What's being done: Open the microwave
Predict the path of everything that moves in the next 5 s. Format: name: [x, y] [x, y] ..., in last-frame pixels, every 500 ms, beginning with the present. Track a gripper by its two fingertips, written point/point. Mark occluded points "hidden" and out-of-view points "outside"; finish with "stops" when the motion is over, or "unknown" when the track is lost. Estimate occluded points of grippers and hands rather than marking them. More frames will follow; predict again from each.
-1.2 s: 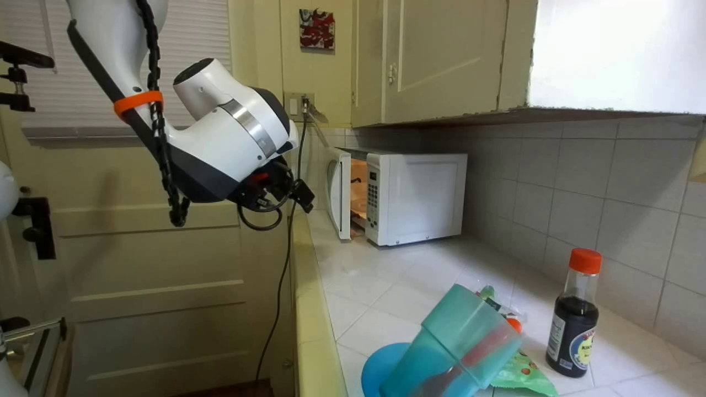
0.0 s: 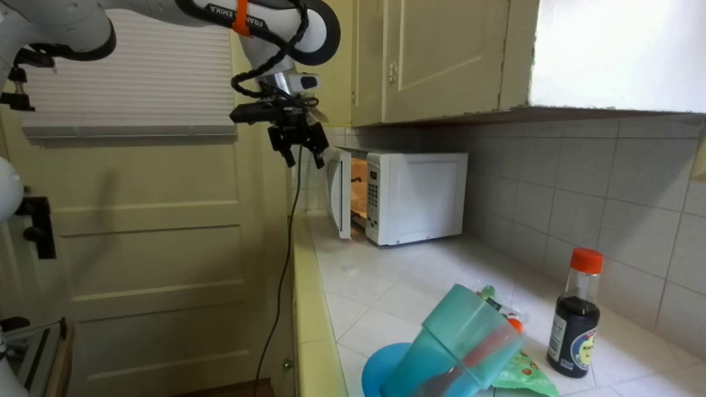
white microwave door: [339, 191] [339, 191] [339, 191] [339, 191] [338, 191] [322, 191] [313, 191] [309, 191] [308, 191] [306, 190] [301, 189]
gripper: [320, 169]/[293, 167] [332, 169]/[305, 170] [341, 169]/[314, 172] [348, 156]/[320, 160] [351, 156]/[323, 160] [330, 157]/[301, 157] [289, 146]/[259, 139] [309, 126]/[280, 123] [340, 135]/[312, 136] [344, 164]/[316, 162] [313, 163]/[285, 156]

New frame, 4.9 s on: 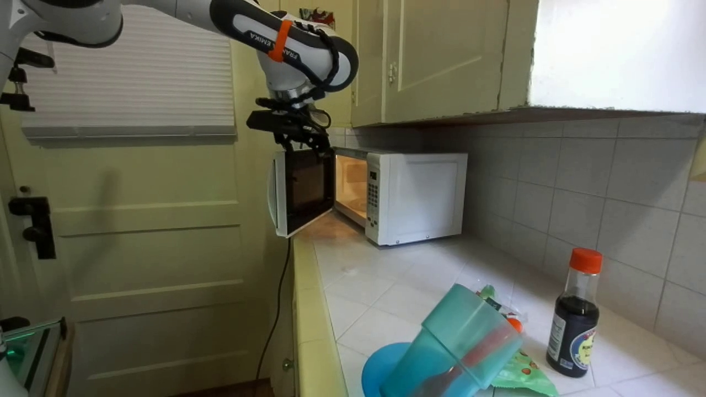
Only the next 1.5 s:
white microwave door: [303, 190] [294, 188] [290, 187] [288, 185]
gripper: [320, 163]/[293, 158] [295, 177]/[269, 166] [292, 183]/[267, 171] [306, 175]/[281, 163]

